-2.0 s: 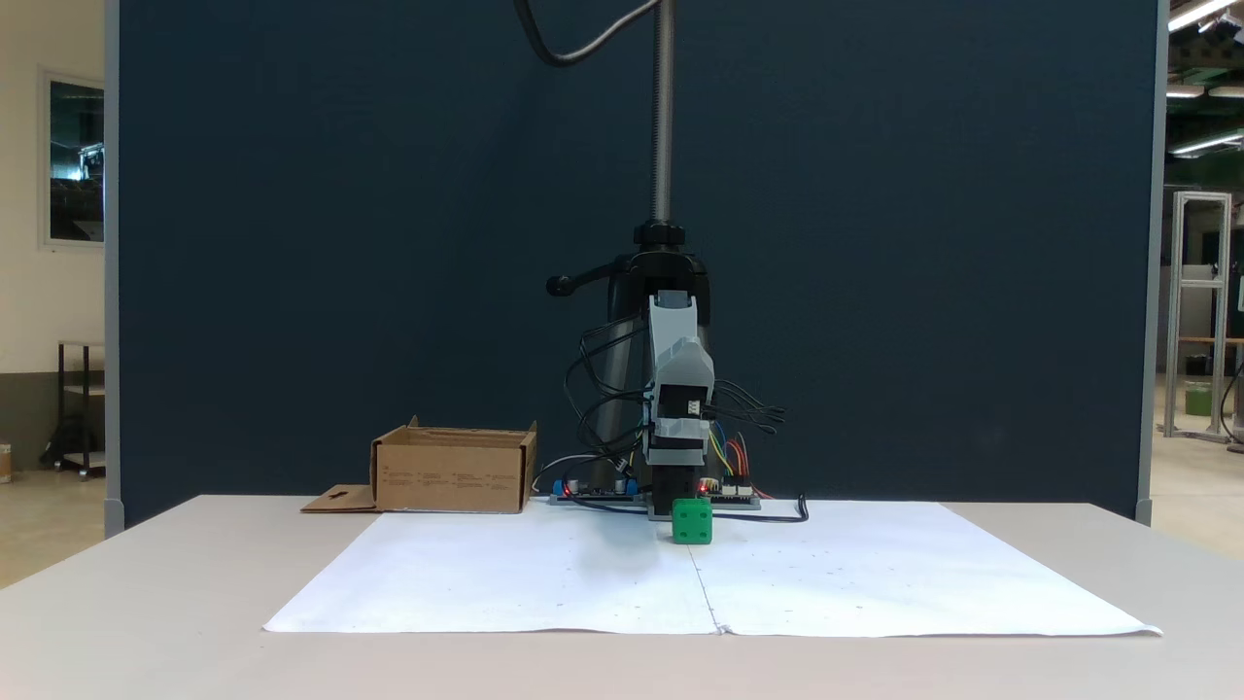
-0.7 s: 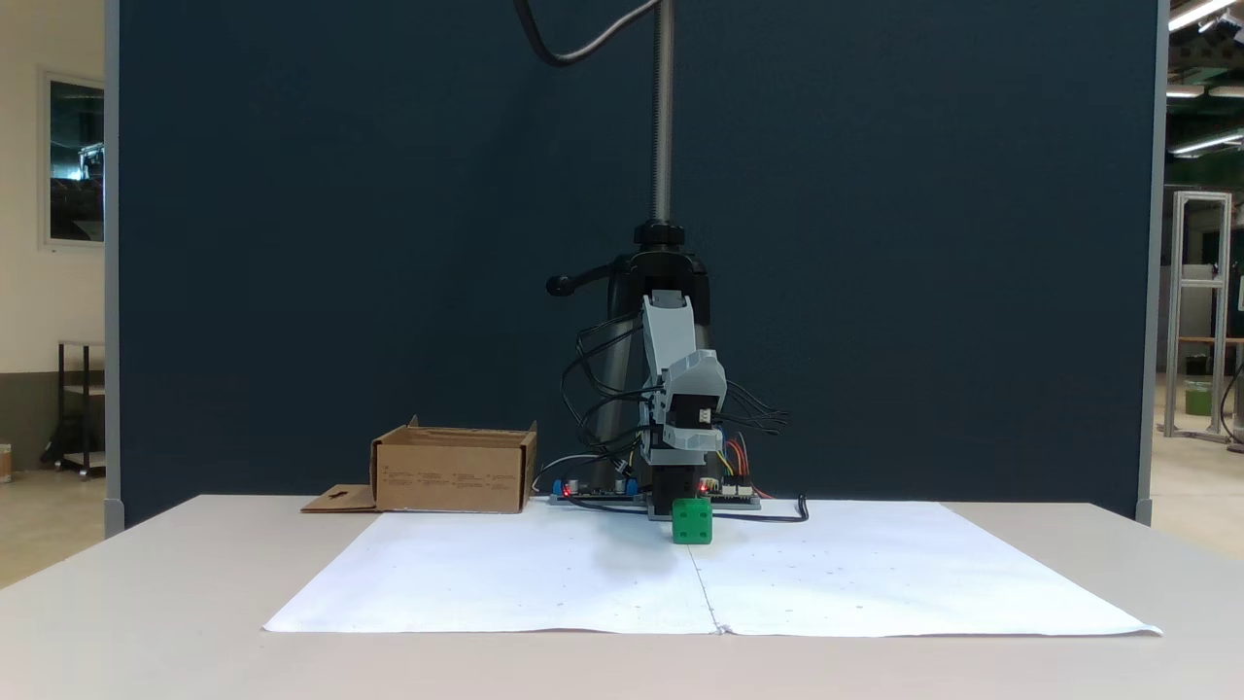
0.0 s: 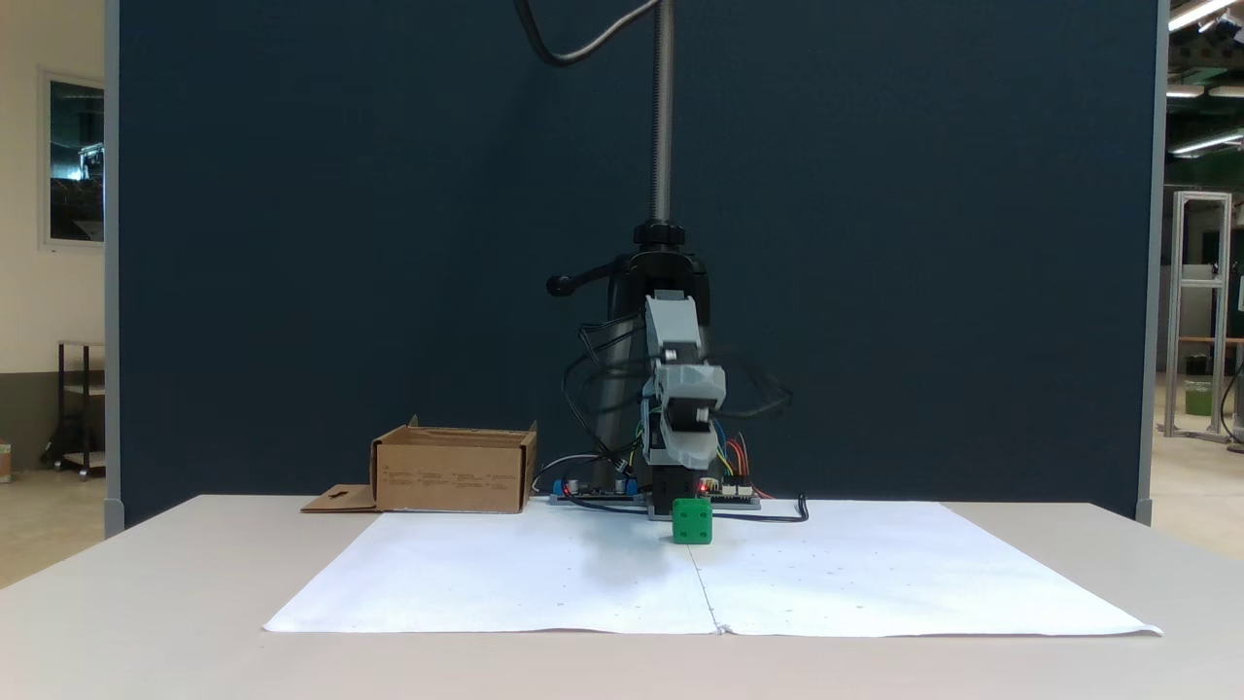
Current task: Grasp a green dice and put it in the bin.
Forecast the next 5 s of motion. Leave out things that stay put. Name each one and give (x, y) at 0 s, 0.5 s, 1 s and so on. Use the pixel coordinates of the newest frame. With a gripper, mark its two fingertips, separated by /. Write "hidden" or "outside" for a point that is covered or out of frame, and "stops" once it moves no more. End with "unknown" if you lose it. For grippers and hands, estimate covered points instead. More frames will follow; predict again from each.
gripper: (713, 369)/(708, 432) (700, 387)/(694, 433) (687, 415)/(685, 431) (684, 429)/(686, 435) (692, 466)/(690, 462) (696, 490)/(693, 486) (700, 504)/(696, 500) (702, 518)/(697, 513) (700, 534)/(695, 522) (696, 544)/(693, 527) (699, 553)/(696, 541)

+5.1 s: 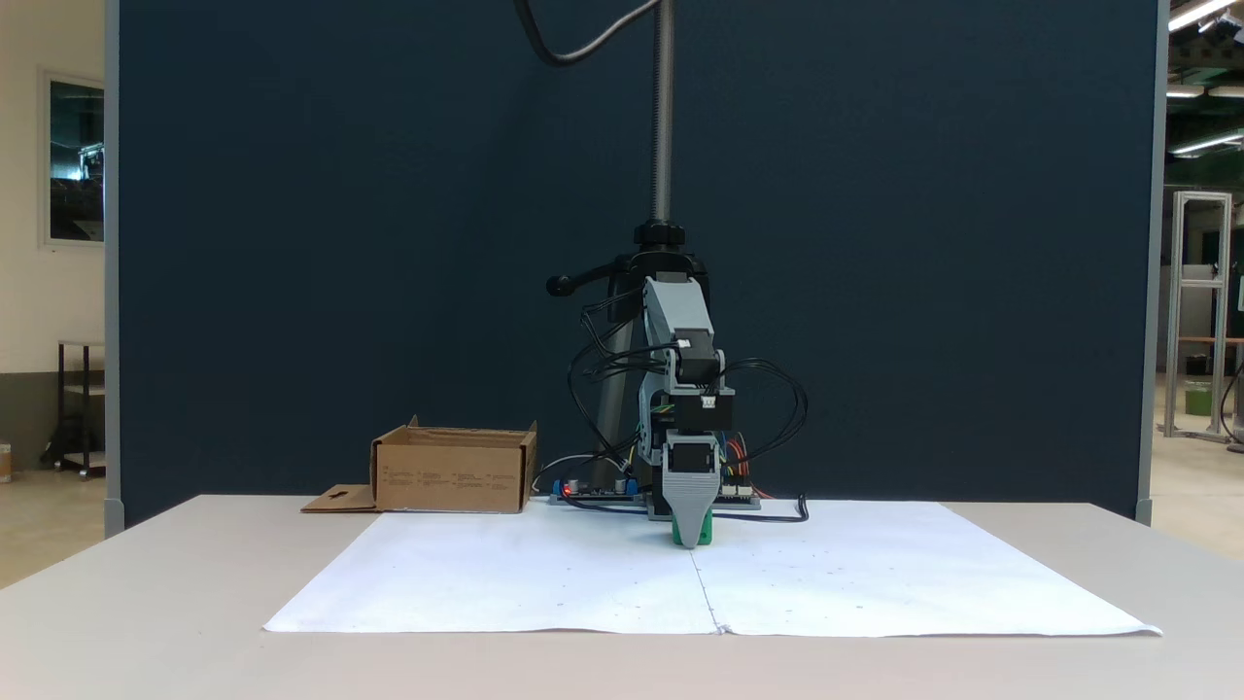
green dice: (692, 521) (692, 521) (624, 465) (527, 404) (463, 382) (455, 404) hidden hidden hidden hidden hidden
gripper: (699, 553)/(696, 543) (698, 554)/(697, 548) (609, 472)/(623, 487) (422, 345)/(446, 365) (425, 388)/(449, 399) (424, 427)/(450, 434) (399, 418)/(448, 433) (420, 301)/(463, 343) (635, 388)/(643, 424) (712, 413)/(704, 460) (701, 454)/(695, 503)

